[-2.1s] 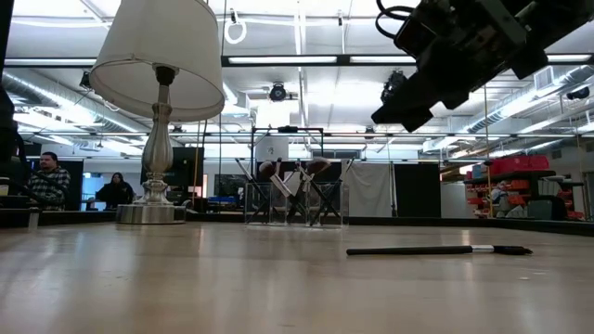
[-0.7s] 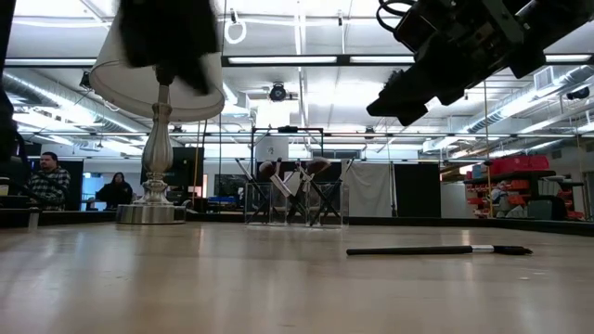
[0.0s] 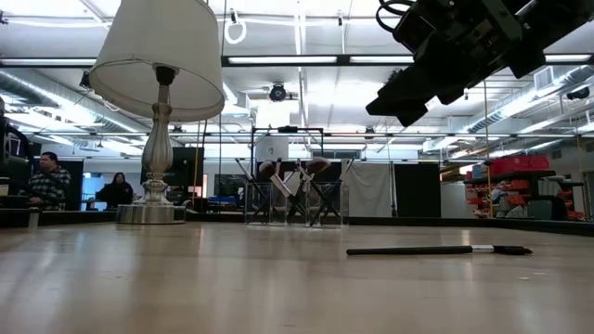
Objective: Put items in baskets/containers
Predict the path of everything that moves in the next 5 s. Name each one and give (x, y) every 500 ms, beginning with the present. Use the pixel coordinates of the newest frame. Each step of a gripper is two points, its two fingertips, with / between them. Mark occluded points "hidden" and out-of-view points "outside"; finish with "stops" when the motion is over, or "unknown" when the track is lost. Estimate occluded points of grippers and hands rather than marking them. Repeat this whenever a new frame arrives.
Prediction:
thin black makeup brush: hidden hidden (91, 263) (190, 250) (256, 241) (257, 241) (265, 242) (266, 242) (272, 243) (293, 188) (326, 111)
robot's left gripper: outside outside outside (180, 263)/(179, 264) (233, 242)/(233, 242) (227, 239)/(227, 240) (234, 240)/(234, 240) (236, 239)/(236, 240) (247, 237)/(247, 237) (255, 175)/(255, 175) outside
robot's right gripper: (380, 97)/(369, 110) (379, 95)/(368, 107) (385, 107)/(367, 115) (308, 179)/(293, 182) (277, 252)/(268, 247) (281, 202)/(271, 201) (292, 238)/(285, 232) (301, 265)/(292, 259) (304, 278)/(303, 277) (303, 255)/(303, 255) (335, 93)/(335, 93)

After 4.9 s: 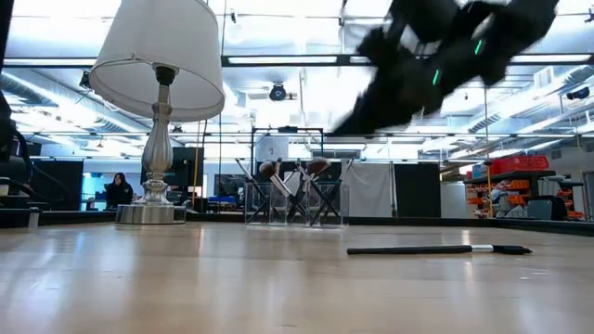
thin black makeup brush: (314, 134) (374, 22) (374, 23) (373, 22) (373, 22) (373, 21) (365, 40) (338, 84) (323, 130) (323, 158) (329, 186)
robot's left gripper: outside (225, 62)/(226, 61) (325, 58)/(325, 58) (353, 49)/(362, 35) (366, 24)/(377, 8) (370, 16)/(373, 11) (372, 12)/(374, 10) (338, 73)/(340, 73) (318, 121)/(320, 120) (322, 138)/(325, 137) (322, 139)/(331, 136)
robot's right gripper: (326, 142)/(326, 142) (388, 32)/(388, 32) (387, 35)/(387, 35) (386, 33)/(386, 33) (386, 30)/(386, 31) (385, 33)/(384, 33) (381, 56)/(378, 61) (398, 160)/(398, 158) (401, 166)/(401, 163) (390, 143)/(390, 143) (390, 143)/(389, 143)

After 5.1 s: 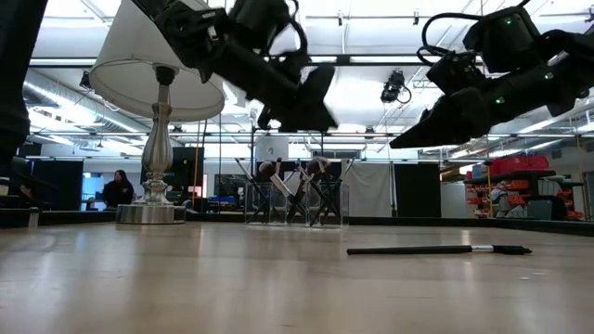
black brush with silver band: (439, 250) (439, 250) (439, 250) (438, 250) (437, 249) (433, 241) (414, 205) (394, 160) (407, 158) (417, 237) (420, 238)
robot's left gripper: (327, 131)/(336, 128) (360, 65)/(369, 55) (391, 175)/(405, 166) (430, 247)/(449, 247) (416, 301)/(420, 303) (428, 283)/(430, 284) (431, 200)/(433, 200) (405, 146)/(406, 146) (402, 135)/(402, 135) (398, 145)/(398, 145) (390, 192)/(402, 193)
robot's right gripper: (392, 144)/(390, 145) (462, 171)/(437, 175) (465, 240)/(435, 237) (459, 188)/(436, 187) (470, 174)/(447, 176) (500, 151)/(477, 168) (499, 155)/(480, 171) (450, 161)/(436, 179) (397, 116)/(391, 135) (397, 160)/(392, 165) (404, 220)/(404, 220)

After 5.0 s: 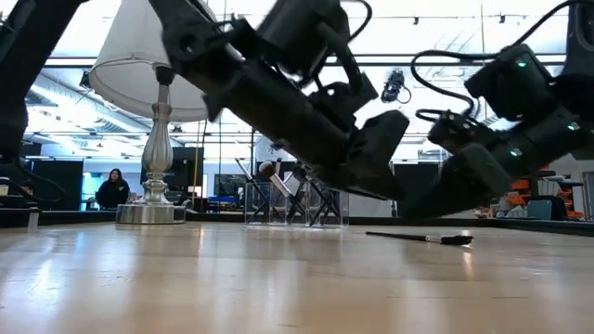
black brush with silver band: (420, 238) (408, 237) (396, 237) (399, 233) (402, 229) (405, 226) (408, 228) (407, 229) (396, 228) (342, 151) (314, 70)
robot's left gripper: (390, 192)/(402, 193) (377, 199)/(394, 202) (358, 224)/(371, 232) (364, 234)/(377, 239) (369, 253)/(382, 258) (374, 262)/(377, 265) (370, 252)/(383, 258) (372, 250)/(384, 257) (379, 256)/(381, 256) (361, 215)/(362, 216) (298, 31)/(299, 31)
robot's right gripper: (404, 220)/(404, 220) (394, 253)/(397, 249) (398, 258)/(398, 258) (397, 250)/(397, 250) (383, 222)/(382, 222) (384, 225)/(384, 225) (388, 232)/(388, 232) (391, 237)/(390, 237) (393, 234)/(389, 234) (407, 111)/(396, 123) (416, 21)/(403, 38)

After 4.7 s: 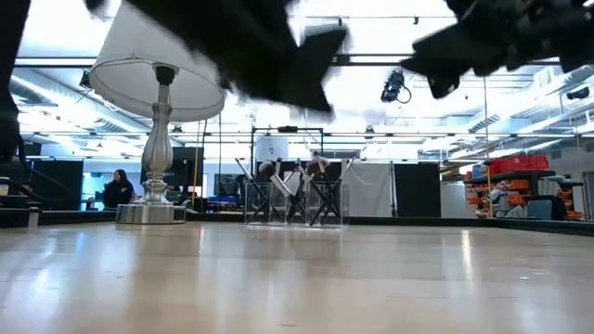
black brush with silver band: (316, 112) (313, 41) (316, 24) (319, 21) (322, 45) (330, 85) (339, 127) (349, 170) (344, 183) (341, 190) (341, 190)
robot's left gripper: (333, 123)/(334, 123) (309, 42)/(311, 41) (320, 33)/(321, 32) (322, 31)/(323, 30) (328, 51)/(333, 50) (289, 55)/(308, 59) (280, 47)/(302, 55) (283, 52)/(304, 60) (278, 37)/(300, 41) (230, 32)/(234, 20) (198, 36)/(196, 28)
robot's right gripper: (413, 51)/(401, 66) (399, 20)/(384, 39) (330, 5)/(322, 24) outside/(327, 7) (327, 14)/(327, 15) (317, 81)/(317, 81) (344, 132)/(344, 132) (343, 155)/(344, 155) (343, 115)/(348, 117) outside/(441, 2) (506, 1)/(500, 8)

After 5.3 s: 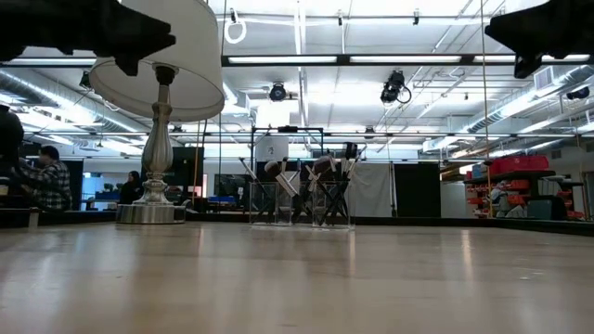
robot's left gripper: (178, 38)/(173, 27) (160, 38)/(152, 29) (165, 71)/(157, 64) (167, 81)/(161, 72) stops
robot's right gripper: (490, 24)/(486, 29) (493, 27)/(486, 34) (497, 47)/(489, 53) (479, 89)/(474, 94) stops

